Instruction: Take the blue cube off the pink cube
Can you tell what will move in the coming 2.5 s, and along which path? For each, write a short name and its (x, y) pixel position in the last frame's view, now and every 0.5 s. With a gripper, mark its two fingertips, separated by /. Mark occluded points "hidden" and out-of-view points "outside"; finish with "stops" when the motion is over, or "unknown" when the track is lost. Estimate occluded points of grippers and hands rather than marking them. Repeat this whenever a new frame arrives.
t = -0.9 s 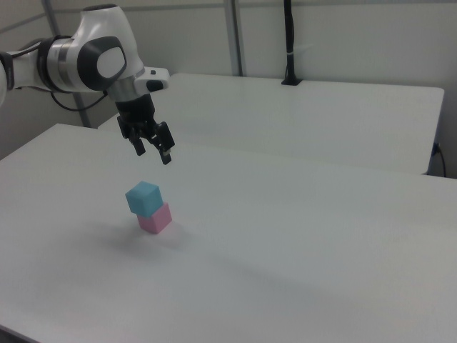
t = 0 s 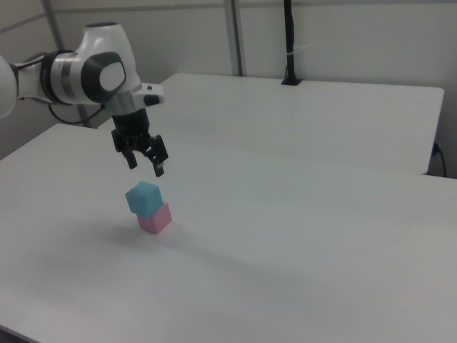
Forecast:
blue cube: (144, 199) (144, 199) (152, 197) (172, 192) (193, 187) (198, 184)
black robot gripper: (133, 167)/(159, 175) (132, 181)/(154, 190) (138, 187)/(158, 198) (158, 182)/(179, 191) (177, 176)/(199, 184) (170, 161)/(197, 167)

